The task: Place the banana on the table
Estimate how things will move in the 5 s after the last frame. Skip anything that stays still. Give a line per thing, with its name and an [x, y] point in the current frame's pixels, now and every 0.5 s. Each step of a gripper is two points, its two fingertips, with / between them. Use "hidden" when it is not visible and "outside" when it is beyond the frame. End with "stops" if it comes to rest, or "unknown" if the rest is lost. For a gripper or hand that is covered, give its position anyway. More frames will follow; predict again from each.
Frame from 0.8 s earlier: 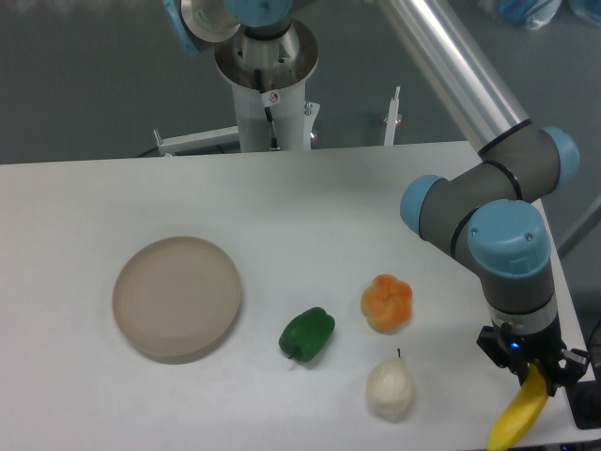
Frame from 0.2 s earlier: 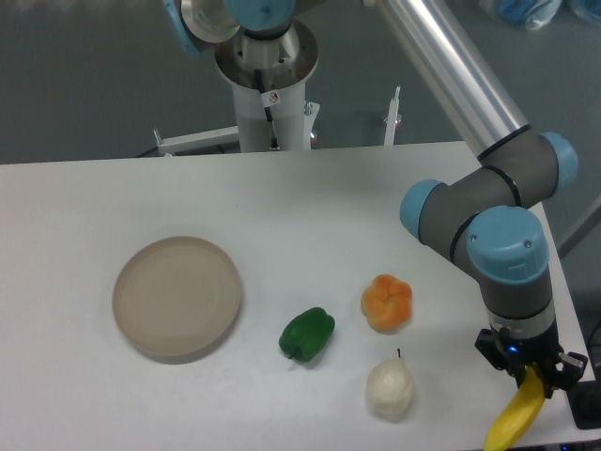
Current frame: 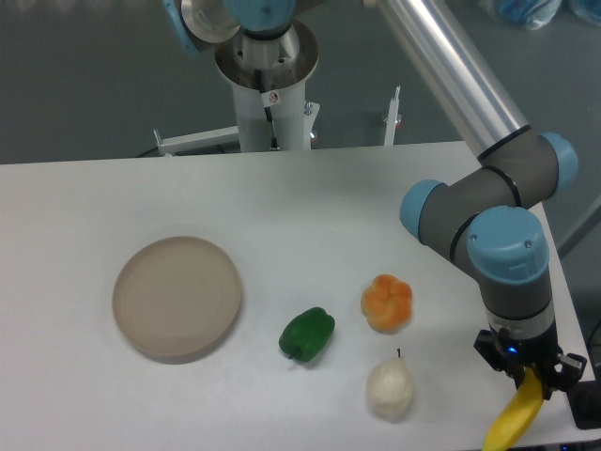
yellow banana: [527, 393] [518, 363] [448, 270] [396, 242] [345, 215] [322, 229] [321, 235] [321, 239] [323, 243] stops
gripper: [550, 394]/[526, 386] [541, 359]/[518, 352] [468, 272]/[450, 263] [423, 215]/[408, 205] [357, 220]/[342, 213] [337, 233]/[323, 225] [334, 239]/[321, 231] [336, 243]/[323, 235] [339, 247]/[325, 239] [343, 250]/[323, 238] [367, 256]/[325, 235]

